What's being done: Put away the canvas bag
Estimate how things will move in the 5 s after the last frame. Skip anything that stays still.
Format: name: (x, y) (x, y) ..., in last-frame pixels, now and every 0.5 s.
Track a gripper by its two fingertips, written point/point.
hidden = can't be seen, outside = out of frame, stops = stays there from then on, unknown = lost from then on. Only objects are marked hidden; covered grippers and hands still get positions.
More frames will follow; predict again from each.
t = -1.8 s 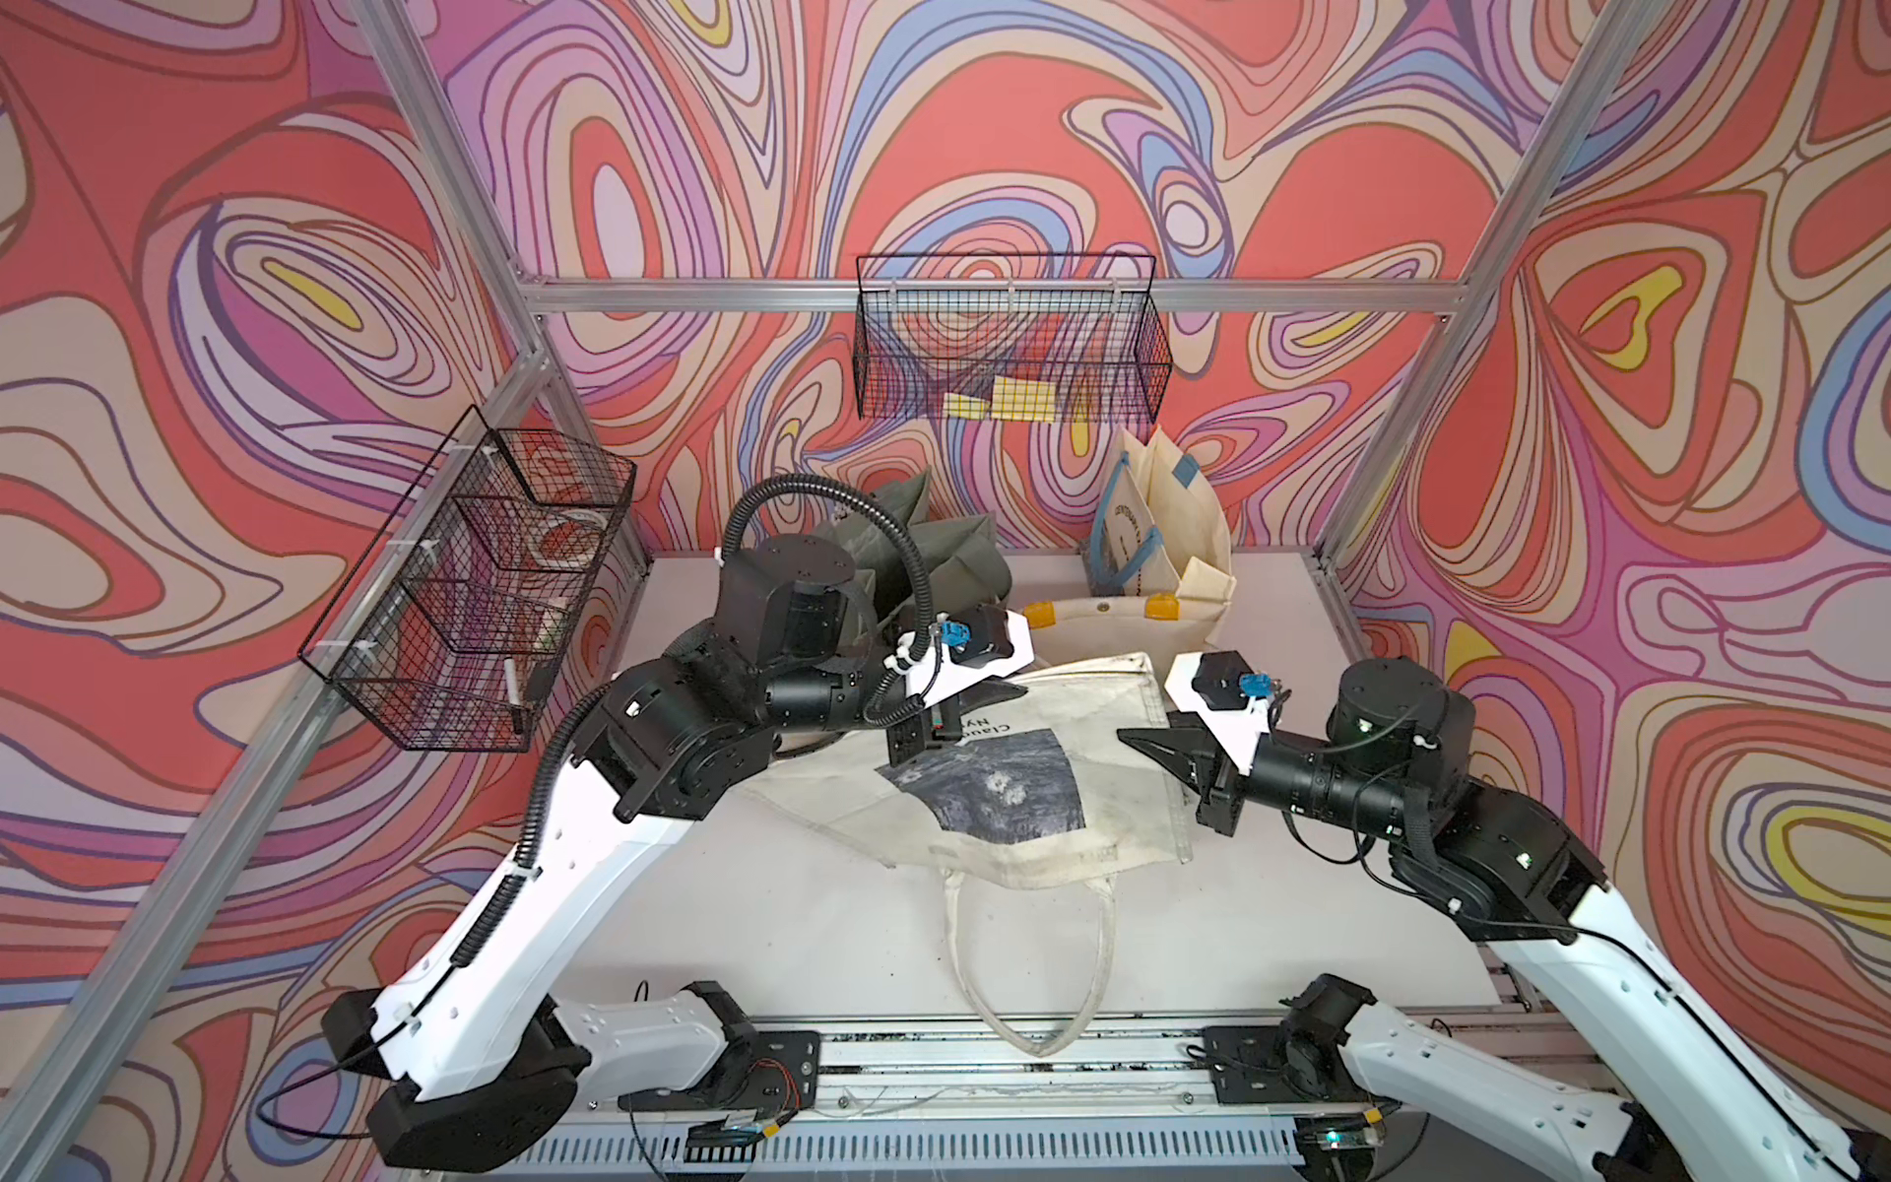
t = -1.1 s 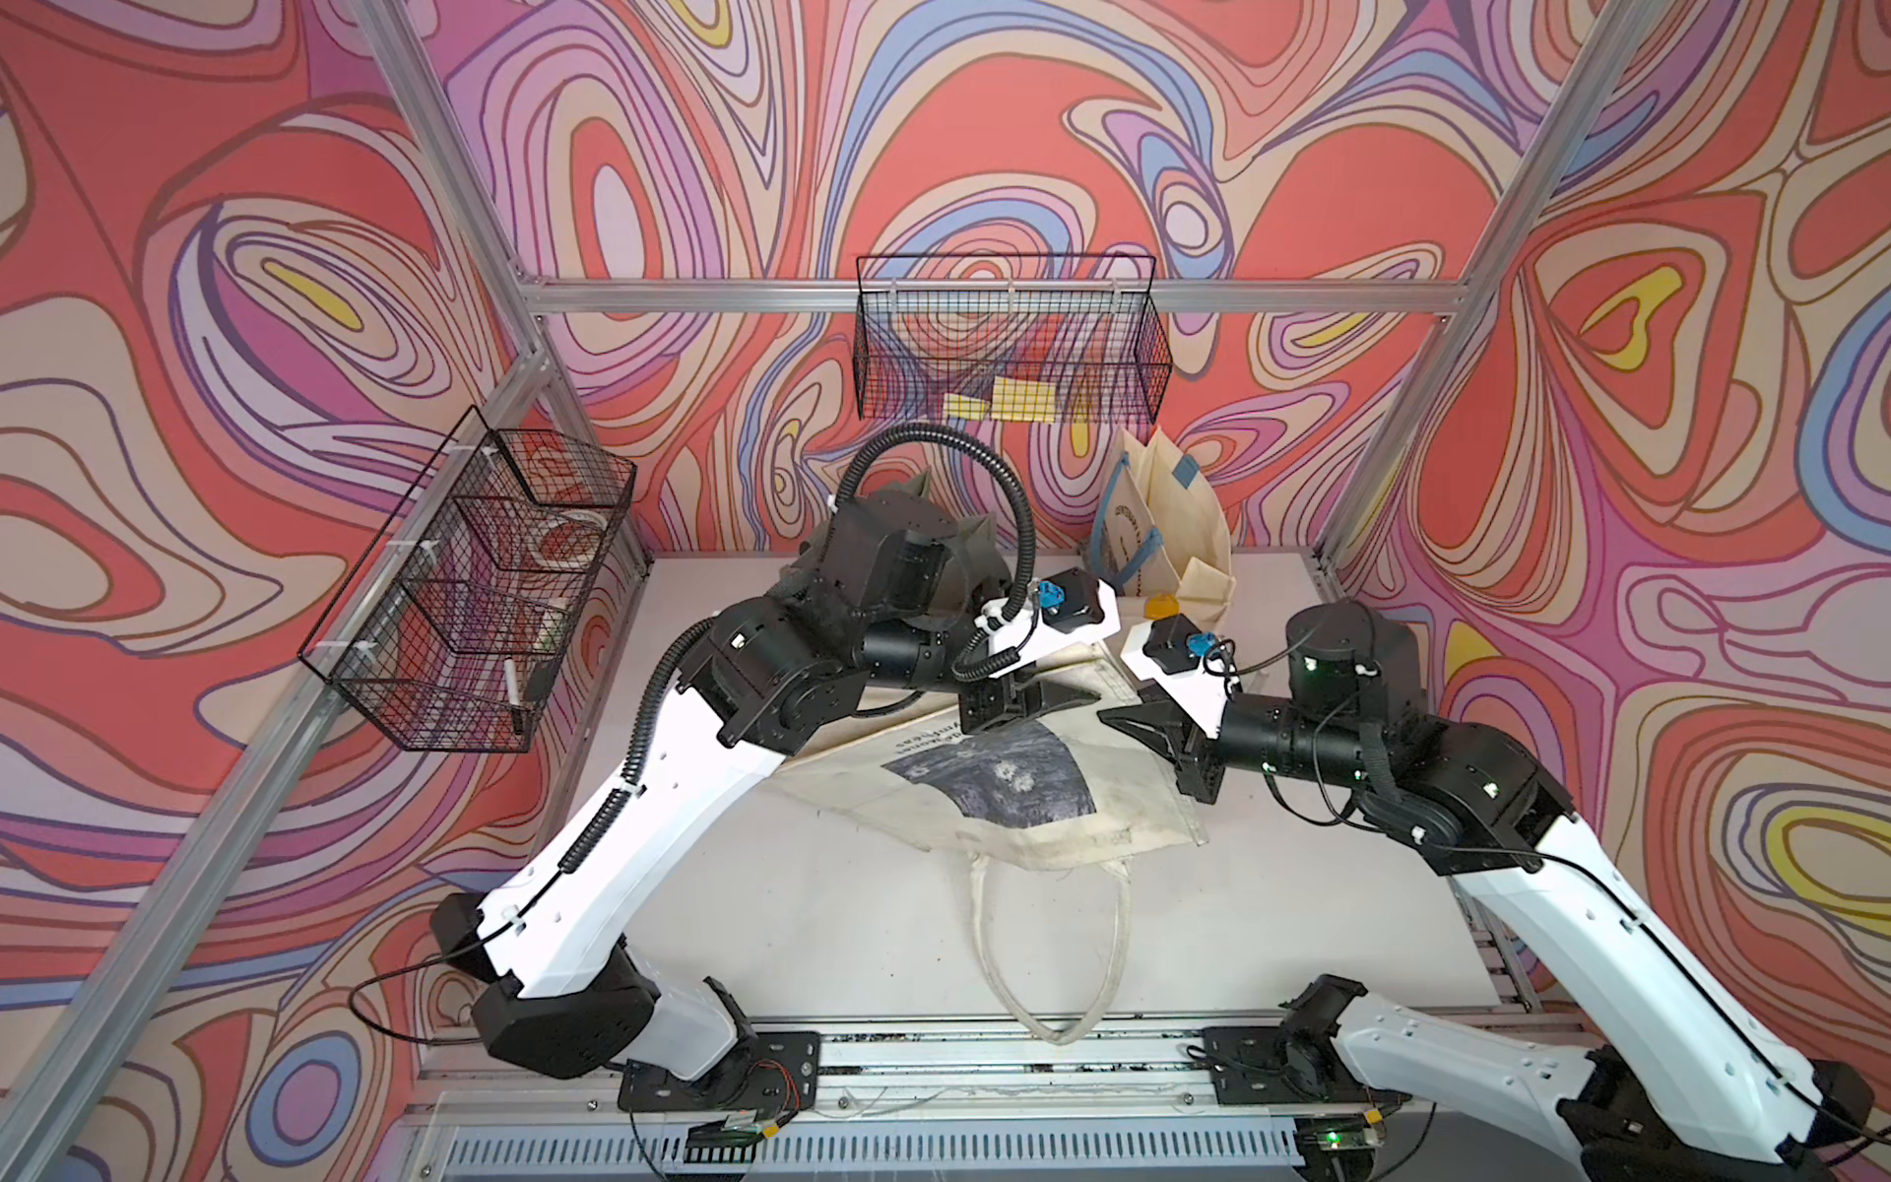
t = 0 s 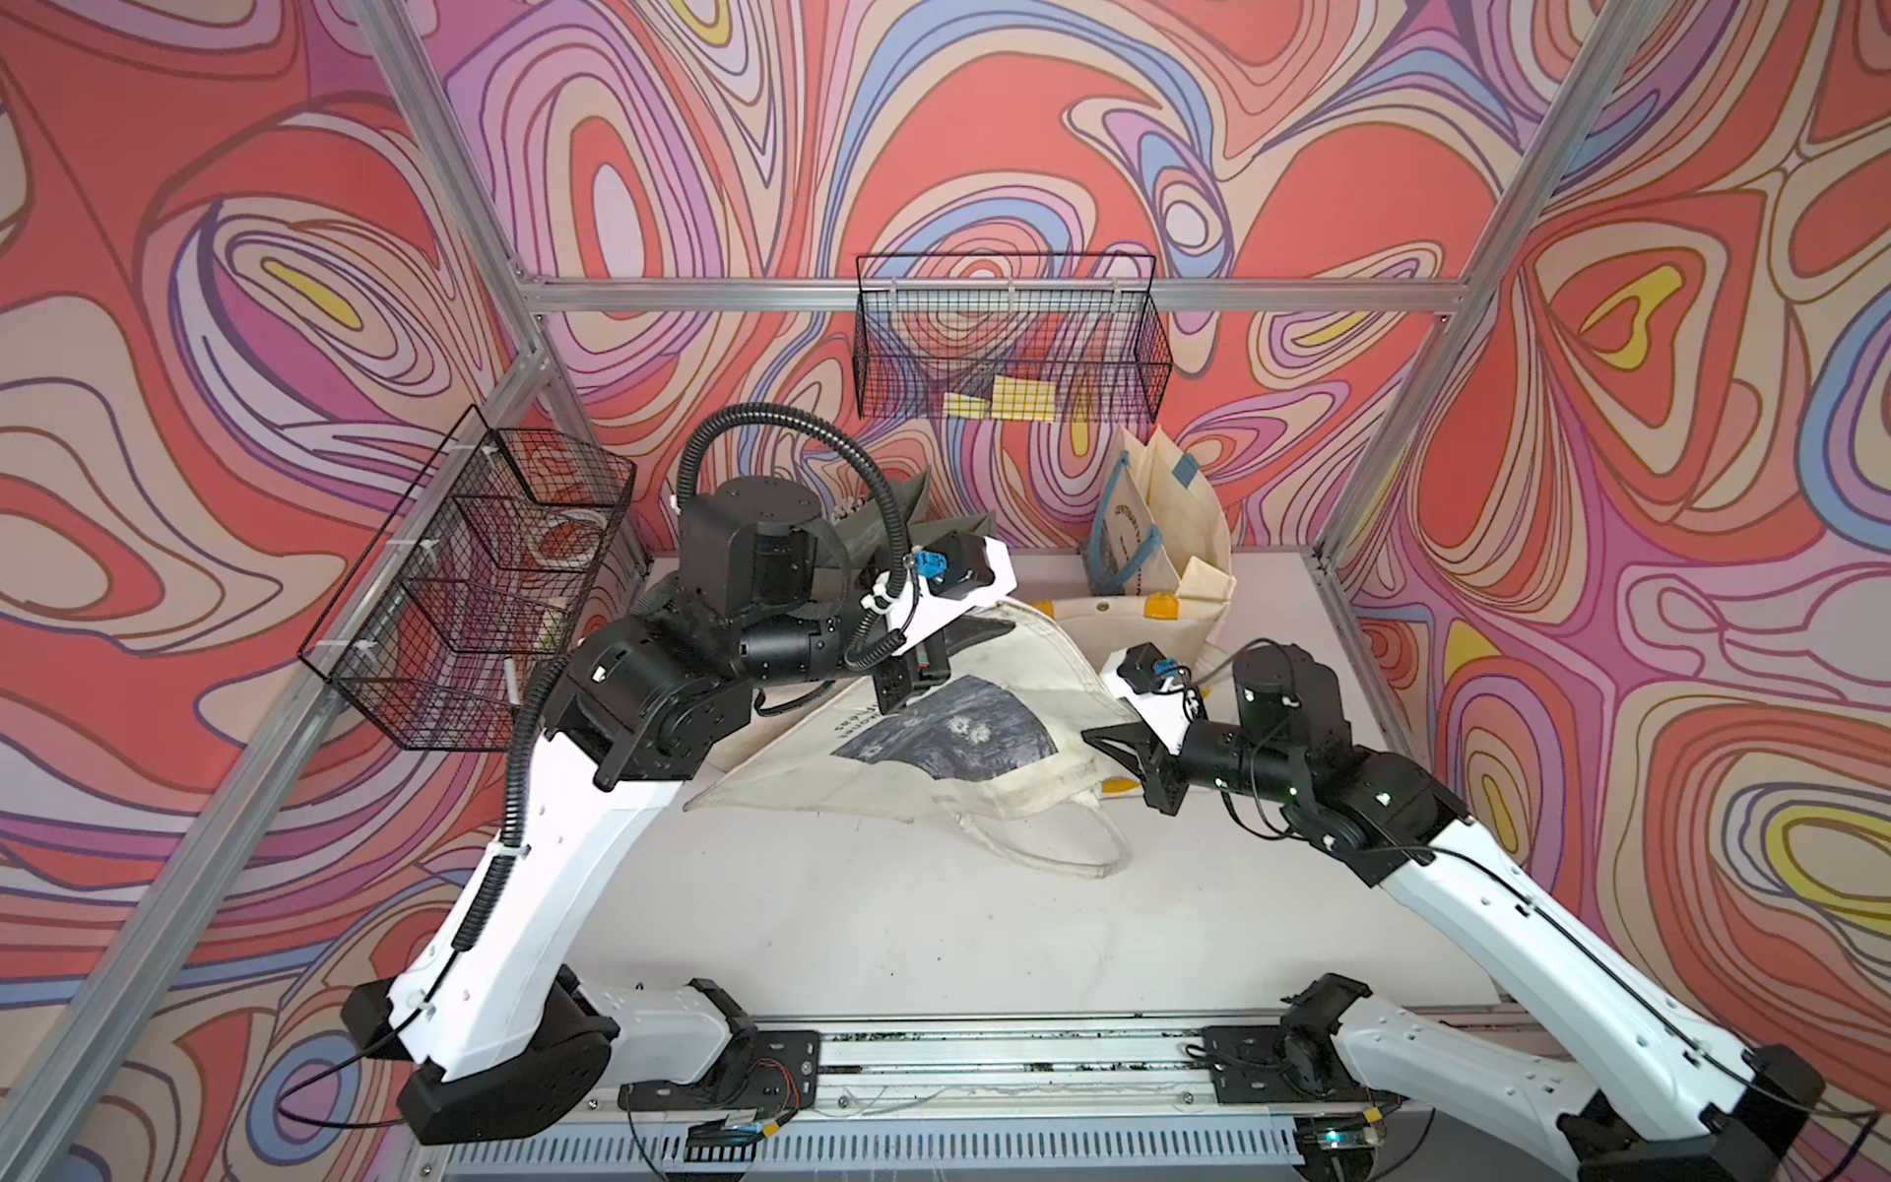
cream canvas tote with dark print: (922, 733) (813, 754) (749, 775) (697, 810) (697, 827) (748, 781) (764, 733) (748, 703) (736, 684) (734, 693) (752, 752)
white bag with yellow handles: (1105, 686) (1084, 745) (1034, 793) (1013, 813) (1013, 807) (1024, 786) (1037, 765) (1046, 748) (1049, 739) stops
olive green fabric bag: (904, 567) (895, 567) (874, 572) (866, 573) (866, 573) (883, 568) (902, 563) (915, 560) stops
robot's left gripper: (1010, 619)/(1012, 626) (876, 629)/(879, 636) (781, 624)/(786, 630) (749, 641)/(754, 647) (801, 664)/(805, 670) (864, 641)/(867, 646) (912, 606)/(915, 611) (838, 557)/(842, 562) (801, 526)/(805, 530) (765, 565)/(805, 604) (753, 575)/(811, 620)
robot's right gripper: (1086, 734)/(1088, 731) (956, 708)/(957, 705) (870, 713)/(870, 710) (822, 779)/(824, 776) (807, 791)/(809, 788) (878, 733)/(880, 730) (928, 668)/(931, 665) (883, 659)/(885, 656) (844, 641)/(847, 638) (841, 649)/(844, 646) (853, 703)/(860, 693)

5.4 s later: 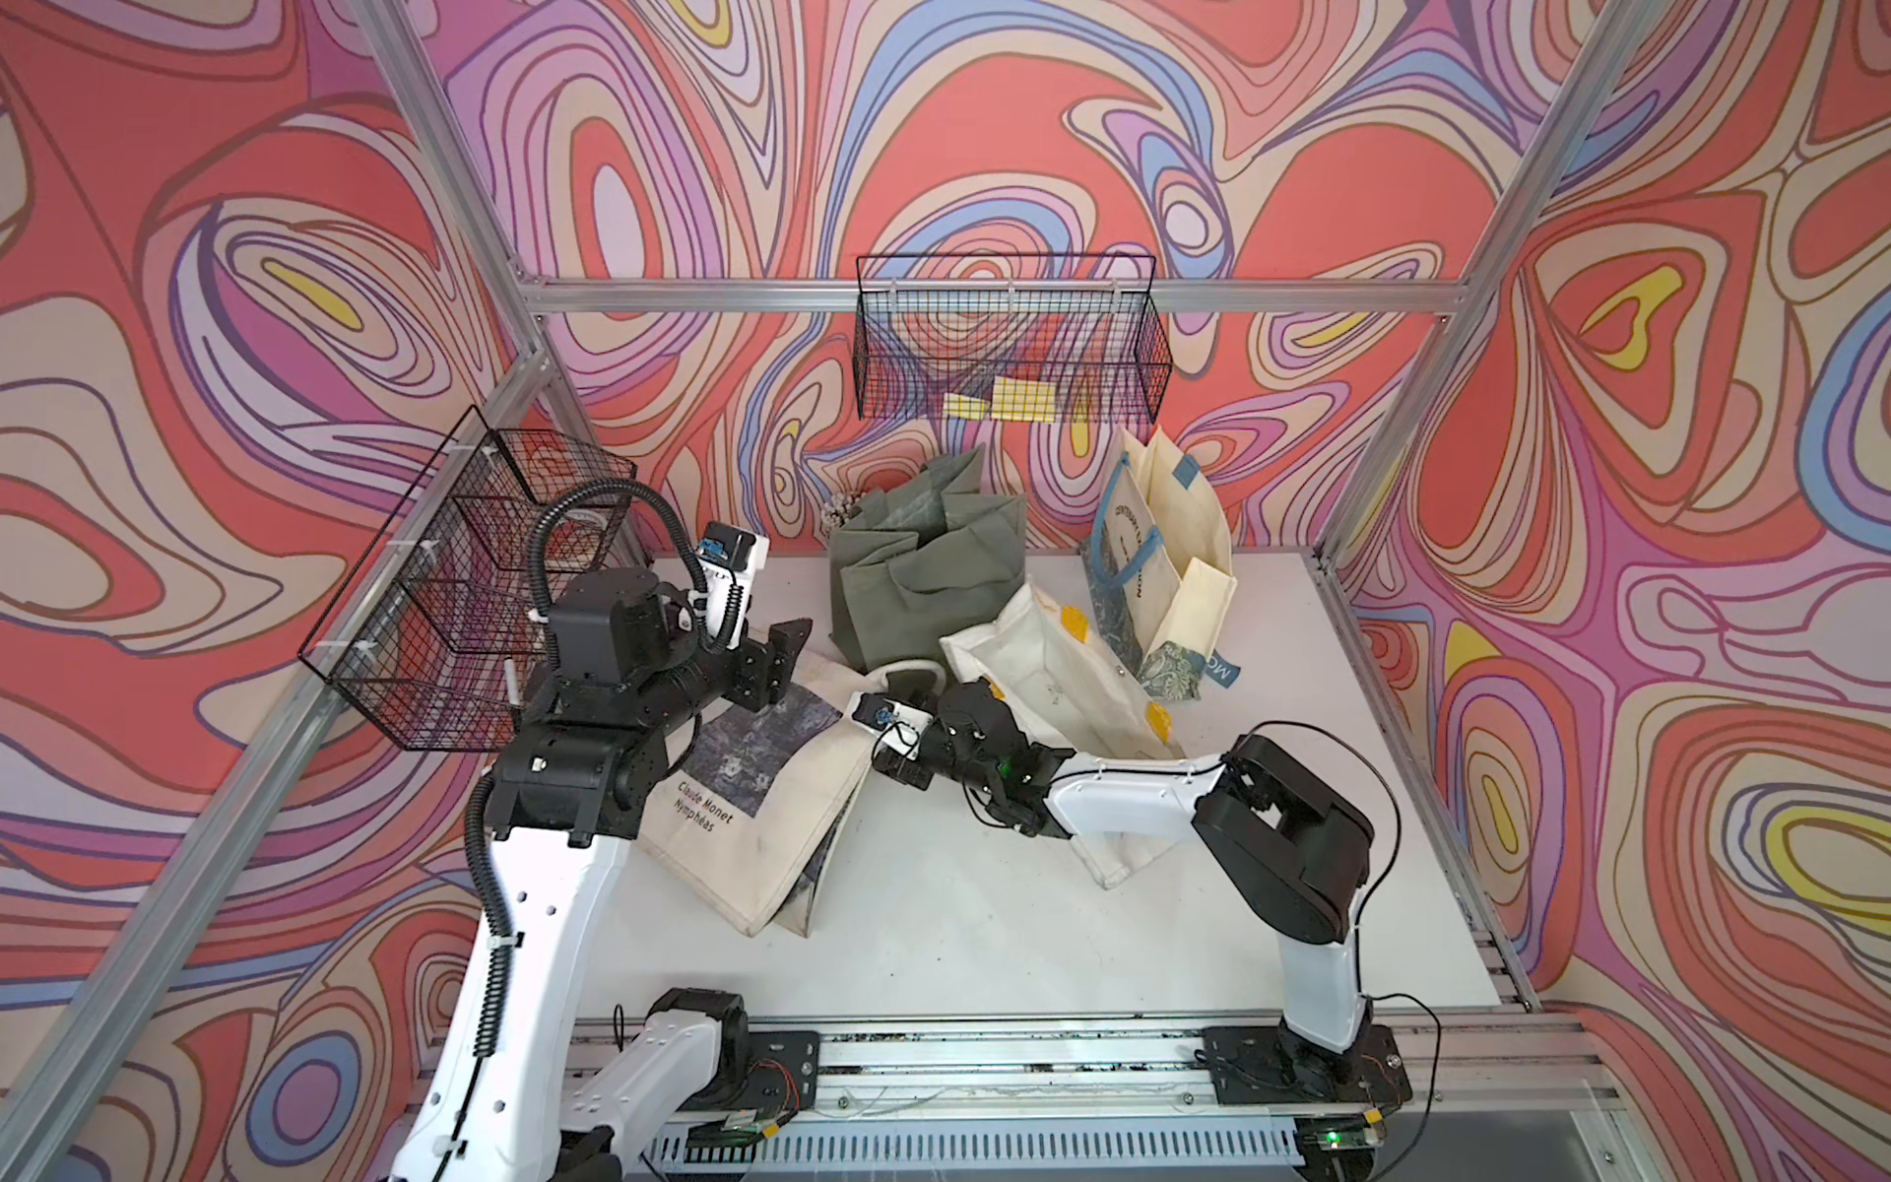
cream canvas tote with dark print: (756, 783) (765, 780) (770, 787) (776, 796) (777, 798) (777, 798) (768, 822) (765, 826) (750, 831) (733, 835) (715, 838)
robot's left gripper: (751, 600)/(809, 624) (709, 640)/(763, 637) (692, 666)/(743, 656) (699, 671)/(751, 663) (701, 671)/(753, 666) (712, 689)/(714, 689) (642, 766)/(644, 766) (759, 715)/(779, 713) (793, 776)/(826, 770) (696, 794)/(724, 771) (722, 715)/(750, 702)
robot's right gripper: (856, 740)/(876, 696) (887, 751)/(916, 697) (894, 748)/(932, 700) (867, 780)/(911, 755) (875, 771)/(921, 755) (874, 770)/(904, 763) (858, 758)/(866, 756) (875, 755)/(909, 739) (908, 735)/(951, 715) stops

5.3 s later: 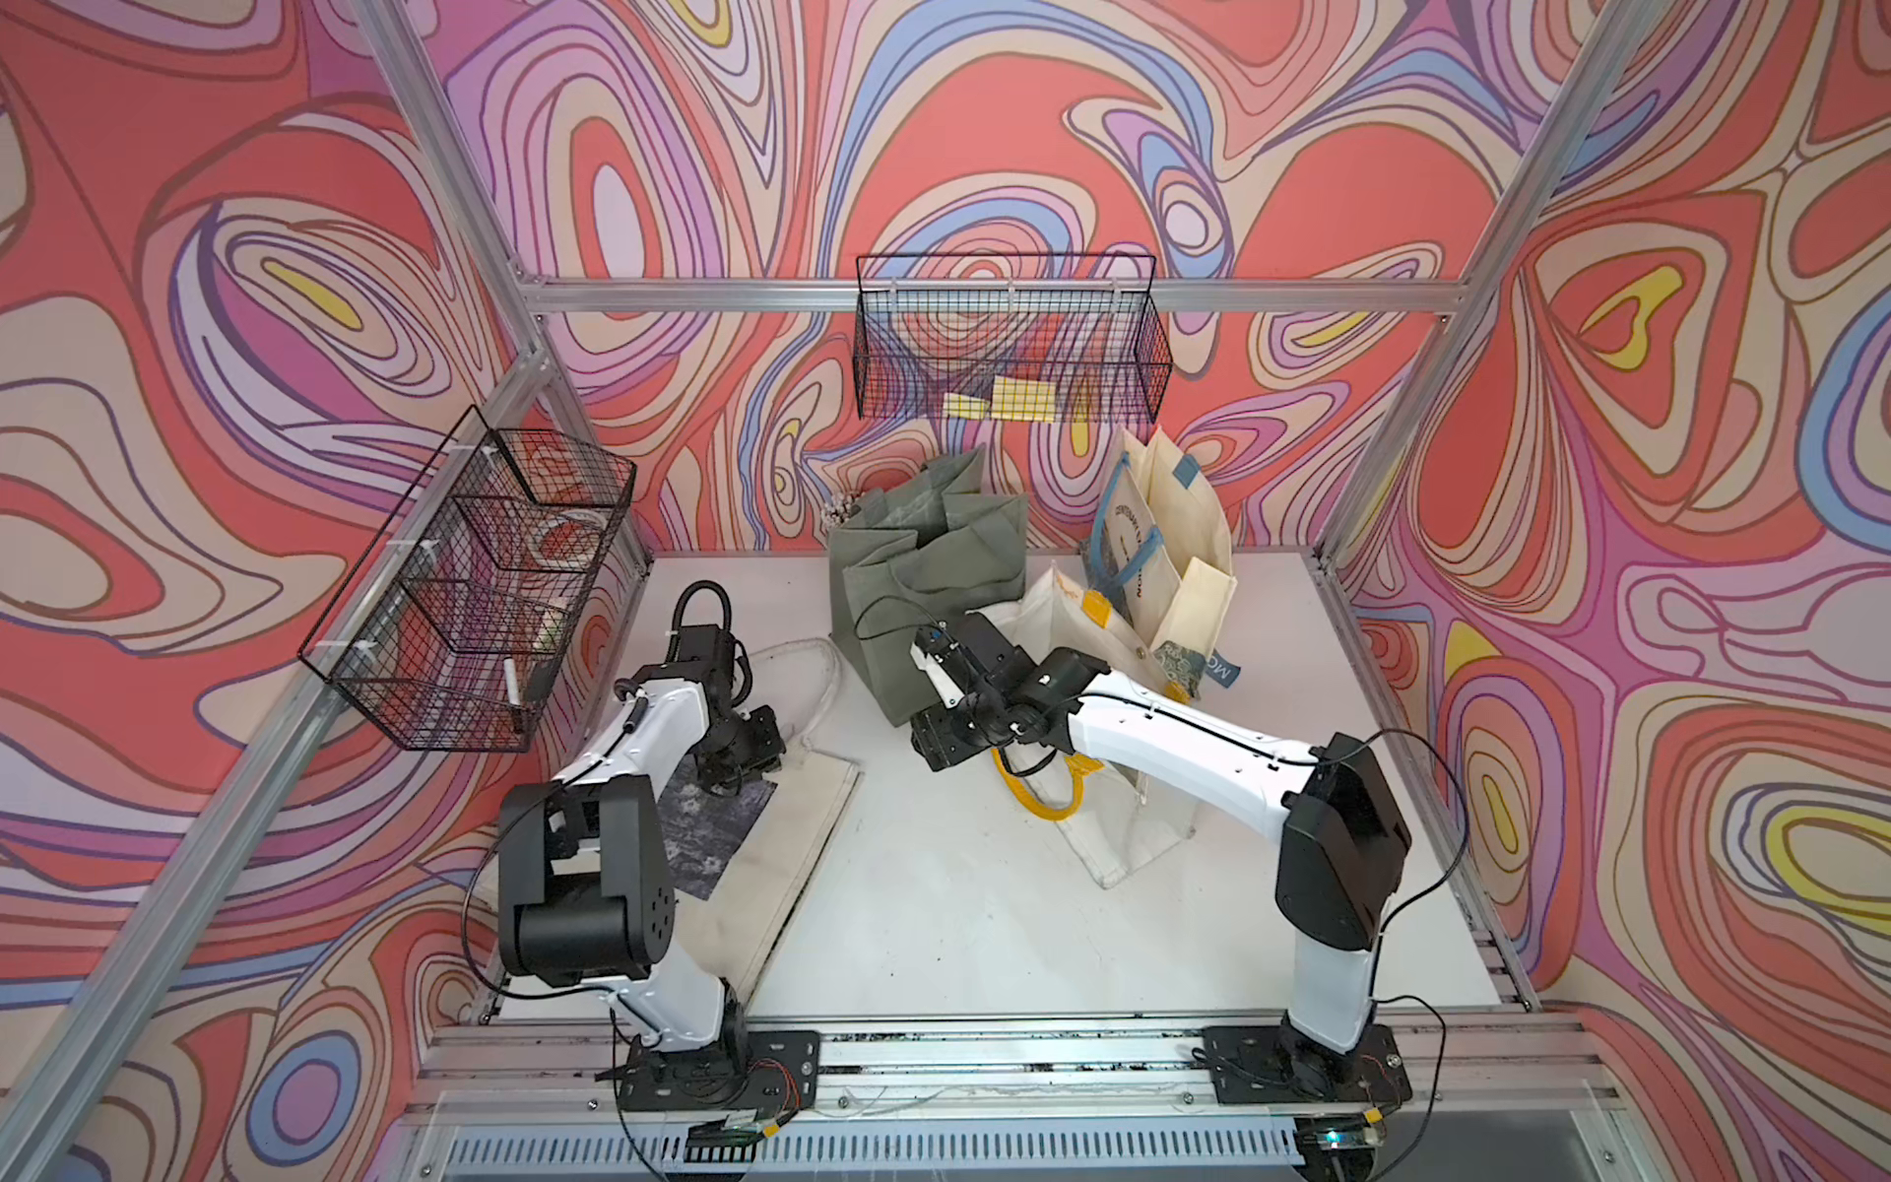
cream canvas tote with dark print: (703, 839) (702, 825) (701, 812) stops
robot's left gripper: (762, 775)/(780, 766) (805, 801)/(820, 789) (820, 745)/(836, 730) (808, 691)/(850, 689) (961, 693)/(1002, 724) (1002, 711)/(1046, 710) (1062, 683)/(1080, 678) (1101, 671)/(1110, 667) (1107, 662)/(1132, 651) (1112, 665)/(1145, 653) (1099, 671)/(1135, 668)
robot's right gripper: (916, 743)/(961, 721) (939, 737)/(985, 715) (950, 717)/(997, 697) (1030, 645)/(1097, 624) (1161, 677)/(1235, 667) (1139, 695)/(1202, 687) (1125, 723)/(1179, 709) (1113, 727)/(1164, 710) (1098, 722)/(1149, 704) (1087, 741)/(1124, 715) (1084, 744)/(1118, 717)

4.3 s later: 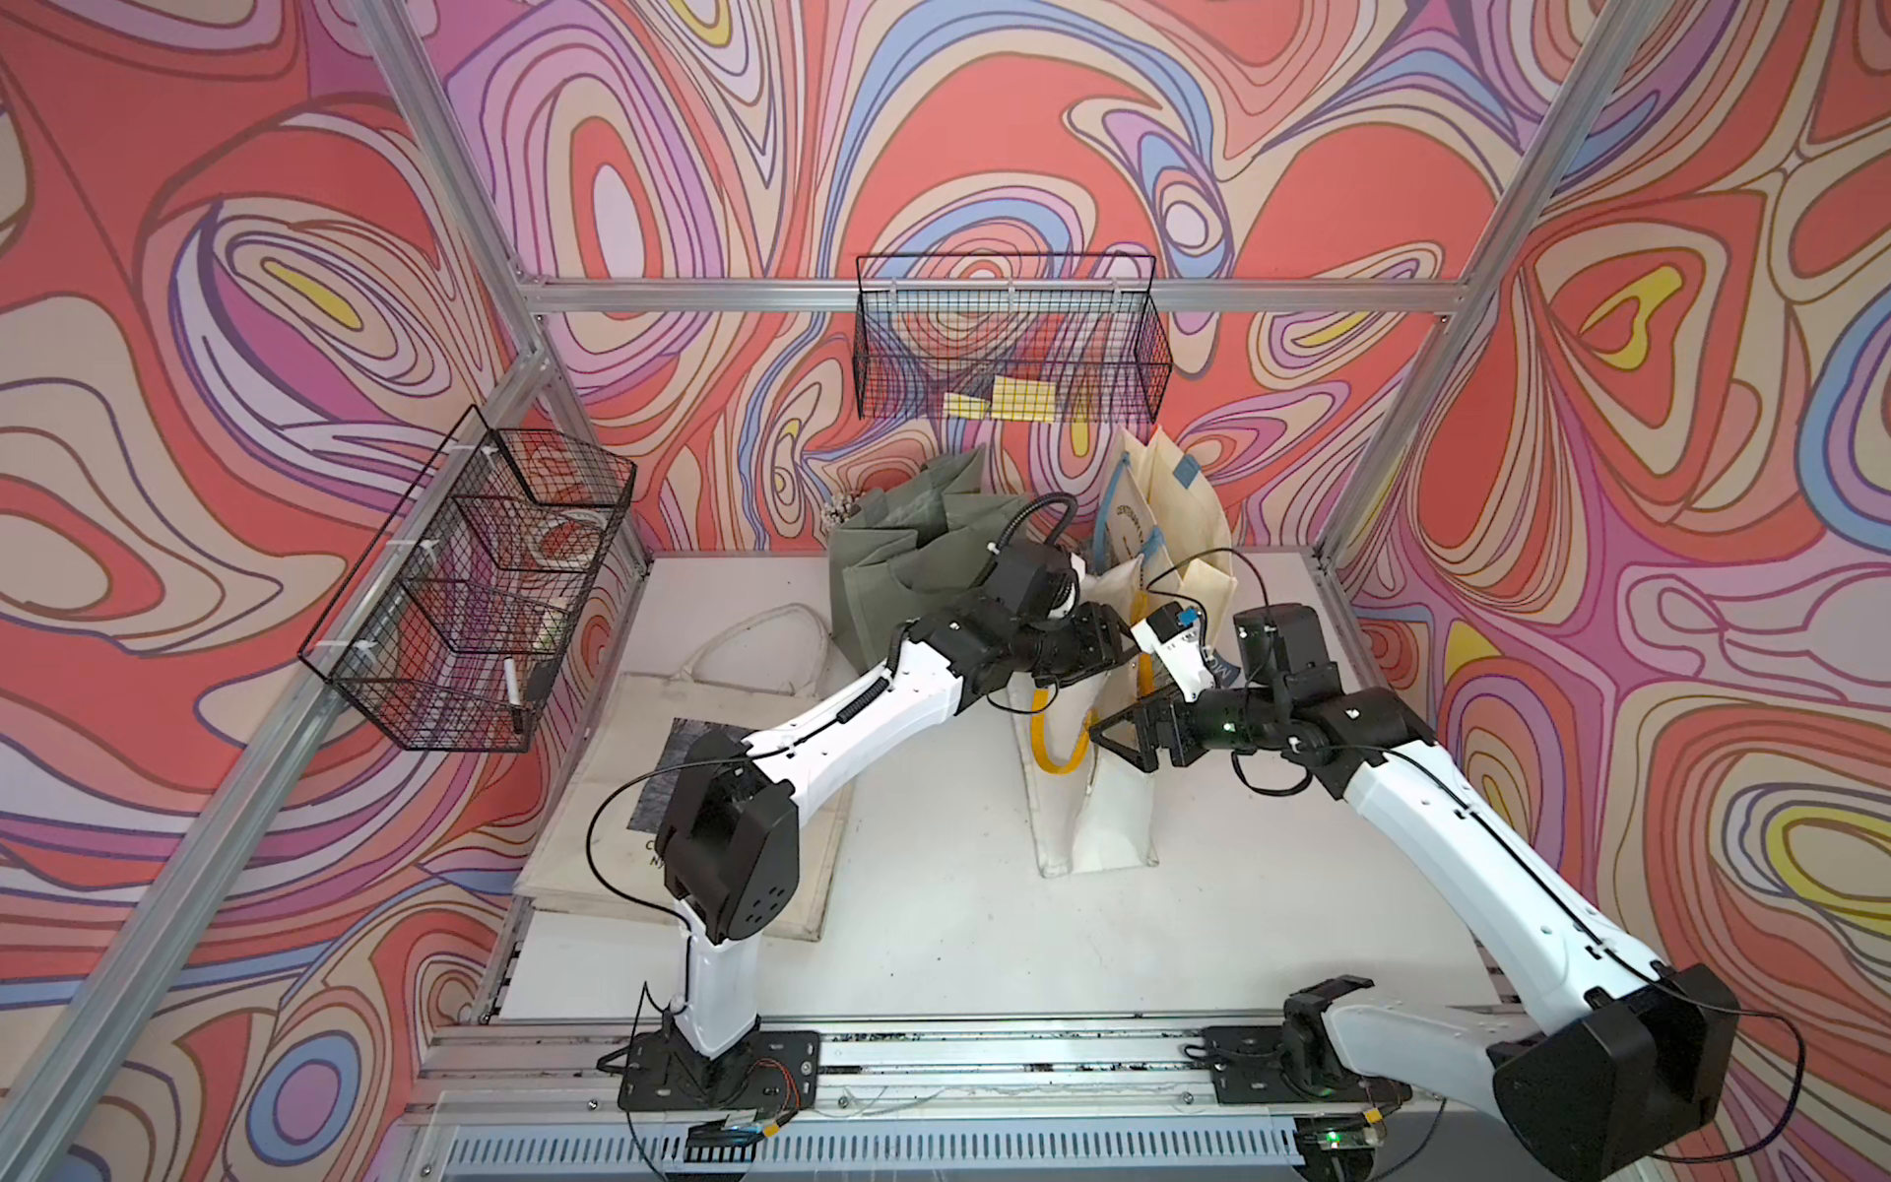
white bag with yellow handles: (1096, 727) (1090, 730) (1090, 730) (1074, 728) (1059, 726) (1045, 722) (1039, 715) (1033, 709) (1028, 712) (1025, 725) (1023, 739)
robot's left gripper: (1113, 659)/(1145, 645) (1105, 673)/(1140, 666) (1099, 679)/(1135, 679) (1103, 690)/(1106, 690) (1075, 690)/(1079, 690) (1026, 668)/(1030, 667) (1003, 656)/(1006, 654) (1002, 655)/(1006, 653) (1003, 655)/(1006, 653) (1005, 660)/(1009, 657) (953, 655)/(1004, 647)
robot's right gripper: (1091, 733)/(1134, 710) (1085, 744)/(1120, 716) (1085, 747)/(1116, 720) (1090, 754)/(1122, 726) (1114, 749)/(1157, 709) (1129, 783)/(1168, 725) (1082, 814)/(1115, 731) (1035, 812)/(1073, 726) (1003, 802)/(1058, 730) (1048, 752)/(1056, 745) (1058, 759)/(1061, 757)

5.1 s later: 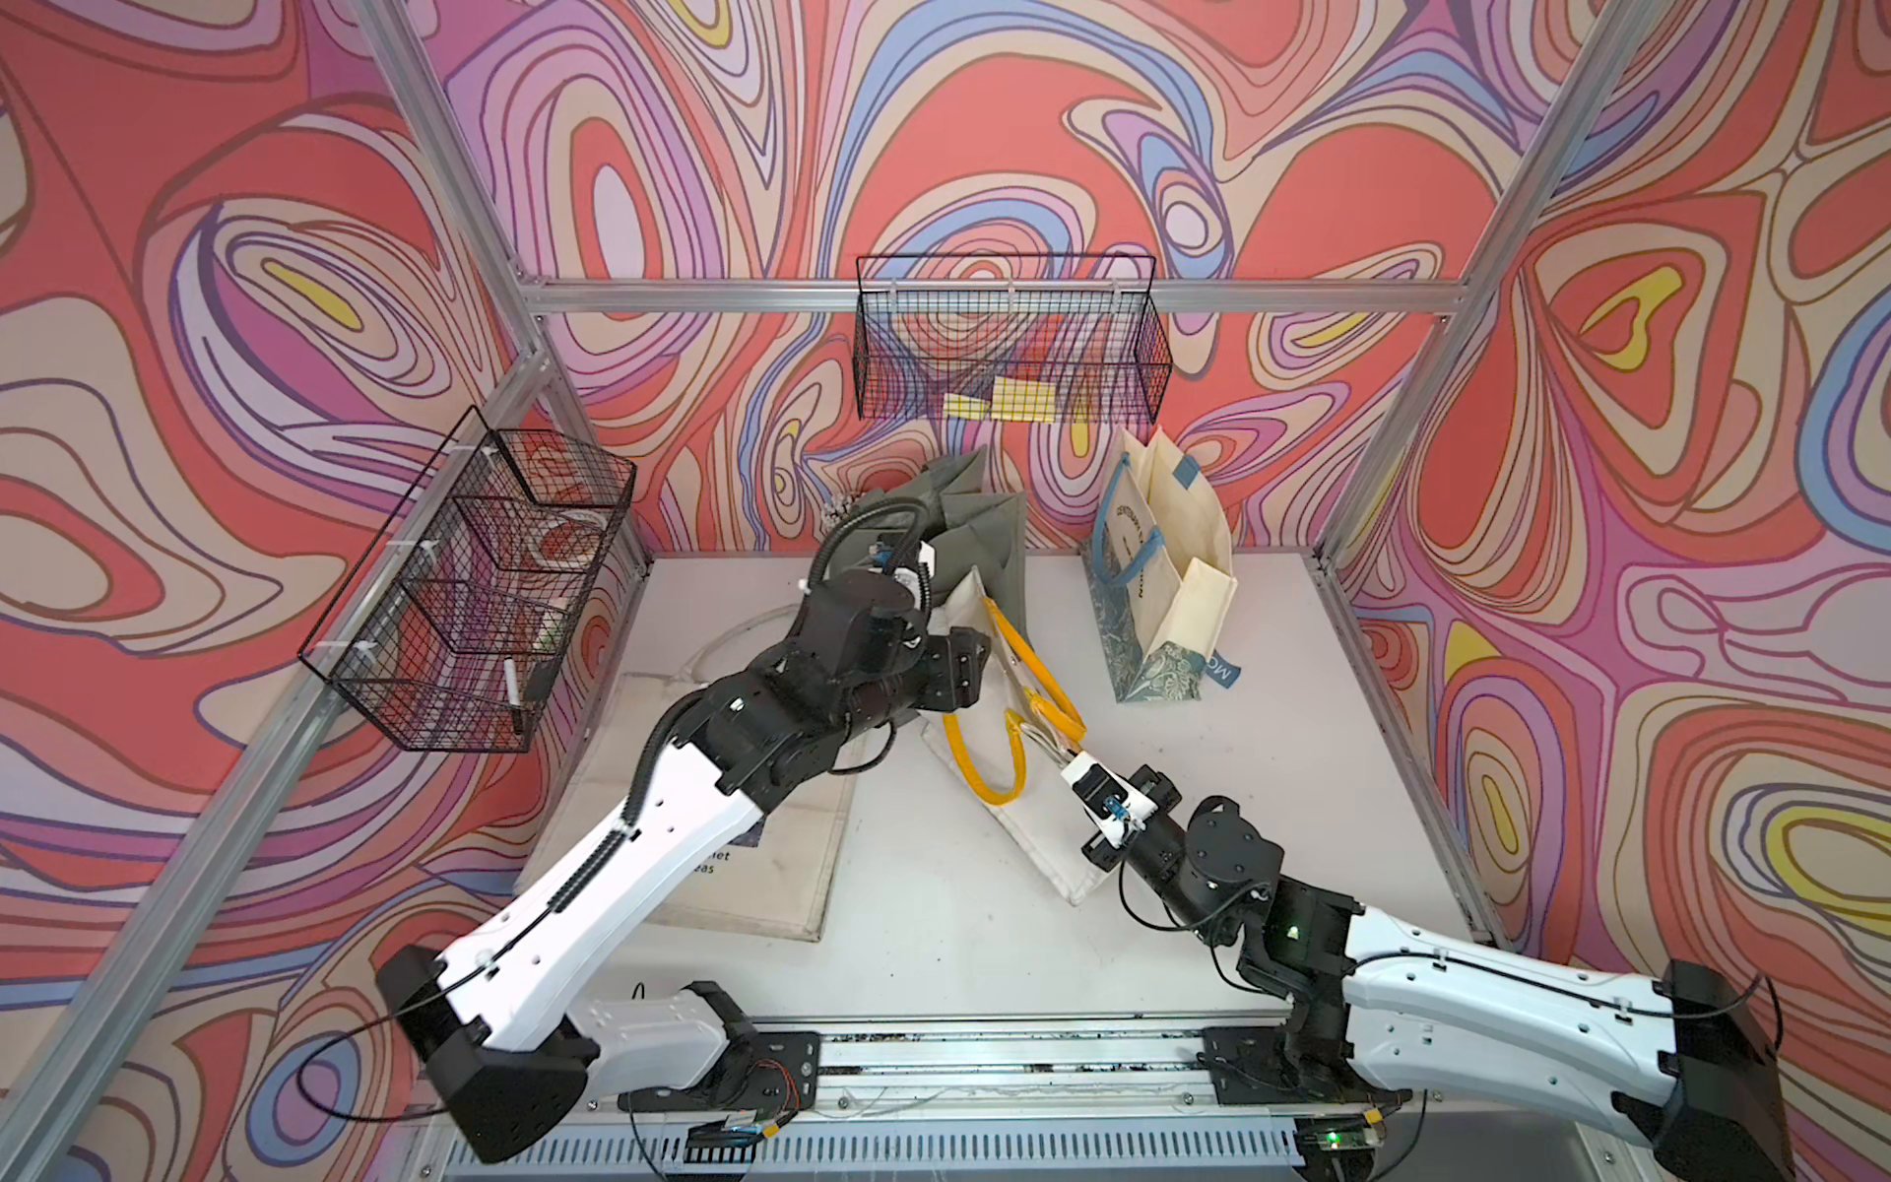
white bag with yellow handles: (1022, 742) (1031, 756) (1034, 777) (1028, 780) (1019, 795) (1004, 760) (1007, 738) (1035, 724) (1060, 726) (1059, 731) (1043, 732)
robot's left gripper: (931, 639)/(989, 643) (979, 656)/(1011, 719) (1047, 669)/(1050, 746) (1067, 703)/(1066, 711) (1050, 695)/(1050, 701) (1030, 660)/(1031, 666) (1015, 636)/(1017, 642) (1020, 606)/(1029, 686) (1067, 600)/(1071, 685) (1057, 605)/(1060, 685) (1047, 644)/(1048, 649)
robot's right gripper: (1065, 757)/(1068, 754) (1078, 750)/(1080, 747) (1082, 730)/(1084, 726) (1081, 721)/(1083, 717) (1080, 748)/(1107, 700) (1084, 773)/(1106, 729) (1099, 747)/(1101, 743) (1116, 729)/(1119, 725) (1142, 718)/(1144, 713) (1133, 712)/(1135, 707) (1121, 710)/(1123, 705)

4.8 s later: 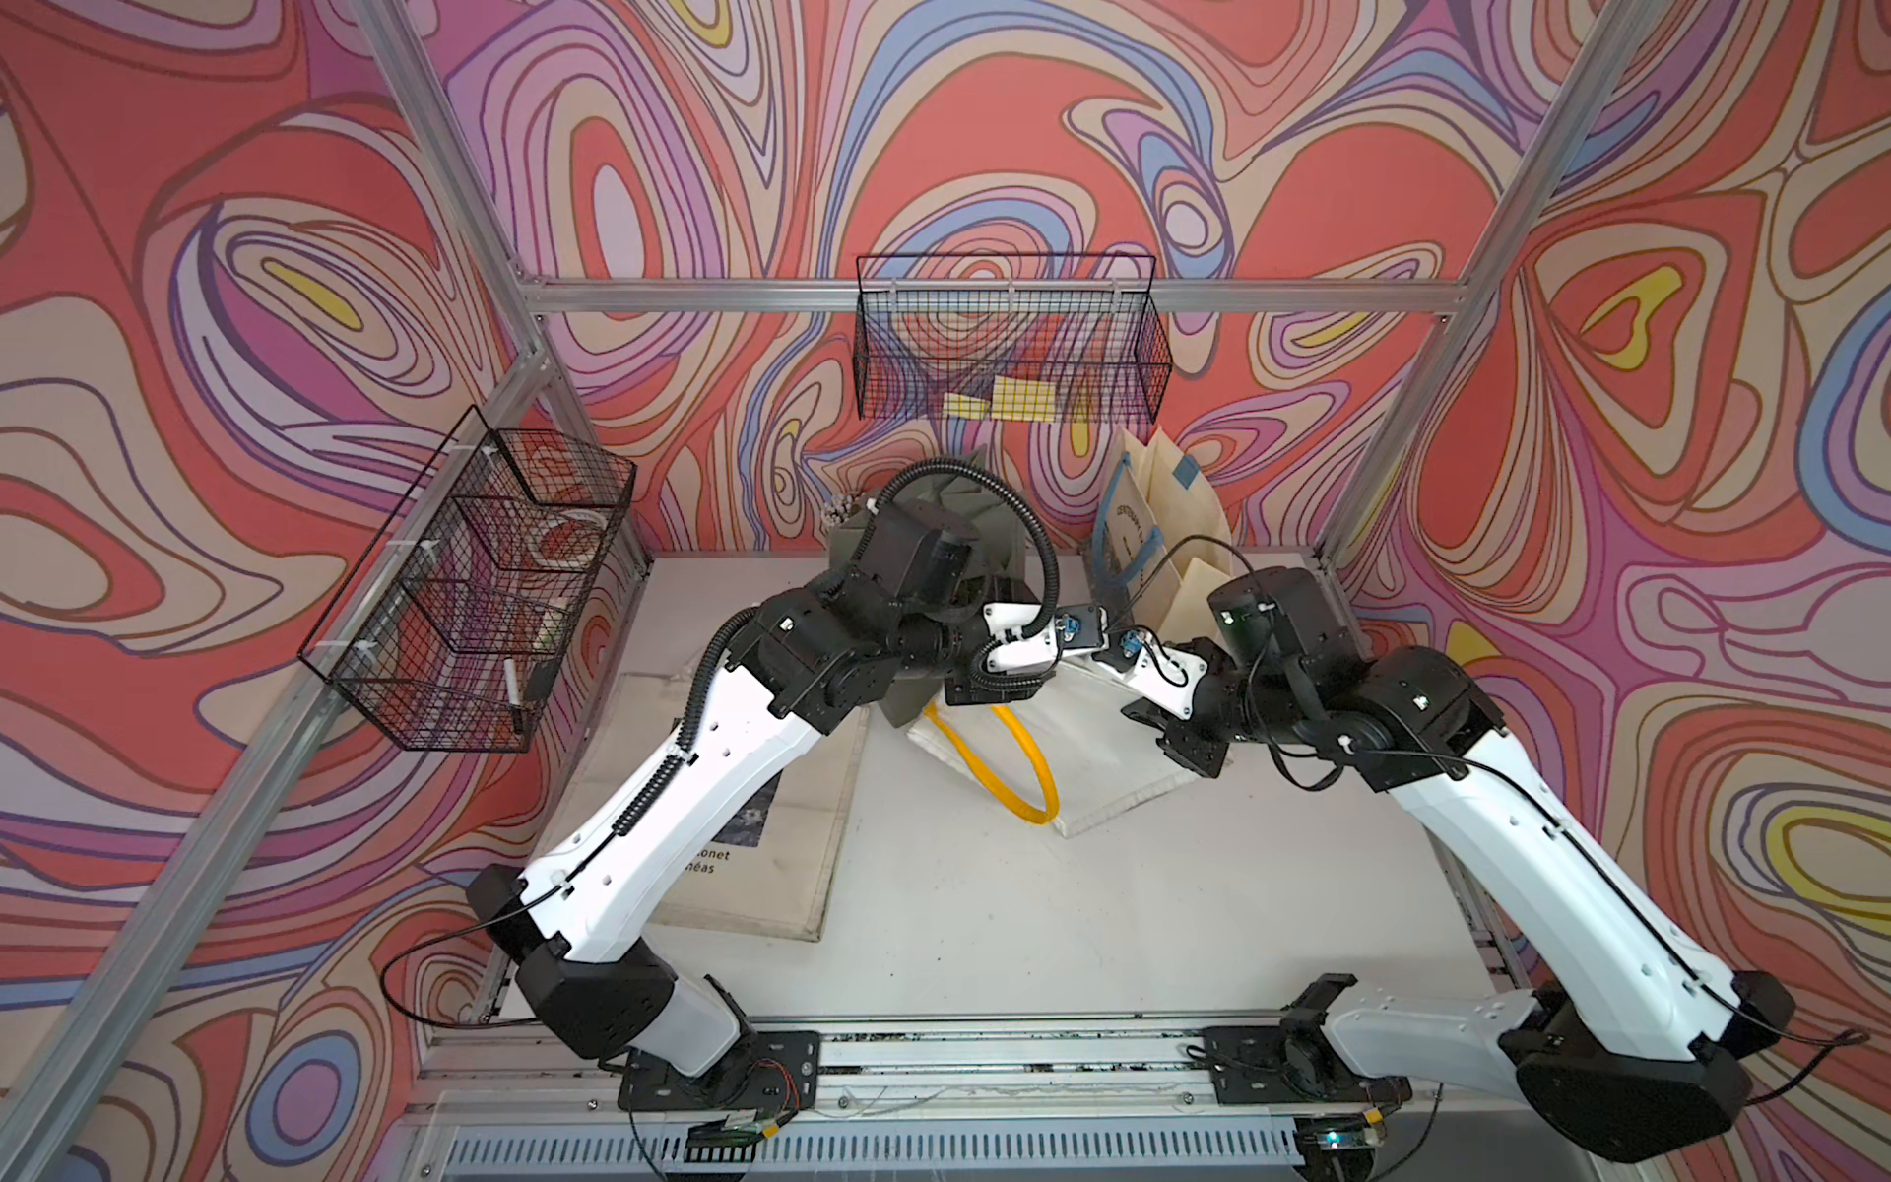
white bag with yellow handles: (1052, 733) (1029, 731) (1012, 729) (1020, 732) (1040, 759) (1044, 751) (1051, 744) stops
robot's left gripper: (1048, 616)/(1051, 673) (1037, 666)/(1037, 673) (992, 631)/(994, 638) (1006, 613)/(1016, 670) (1065, 626)/(1068, 692) (1075, 654)/(1075, 661) (1039, 654)/(1040, 659) (1023, 633)/(1024, 639) (1023, 625)/(1024, 631) (1042, 604)/(1049, 654) (1084, 646)/(1084, 652)
robot's right gripper: (1128, 710)/(1130, 705) (1112, 739)/(1123, 715) (1100, 739)/(1112, 718) (1110, 694)/(1113, 689) (1115, 709)/(1117, 705) (1118, 703)/(1121, 697) (1120, 722)/(1145, 678) (1136, 732)/(1166, 690) (1125, 723)/(1138, 702) (1124, 709)/(1126, 706) (1119, 707)/(1122, 703)

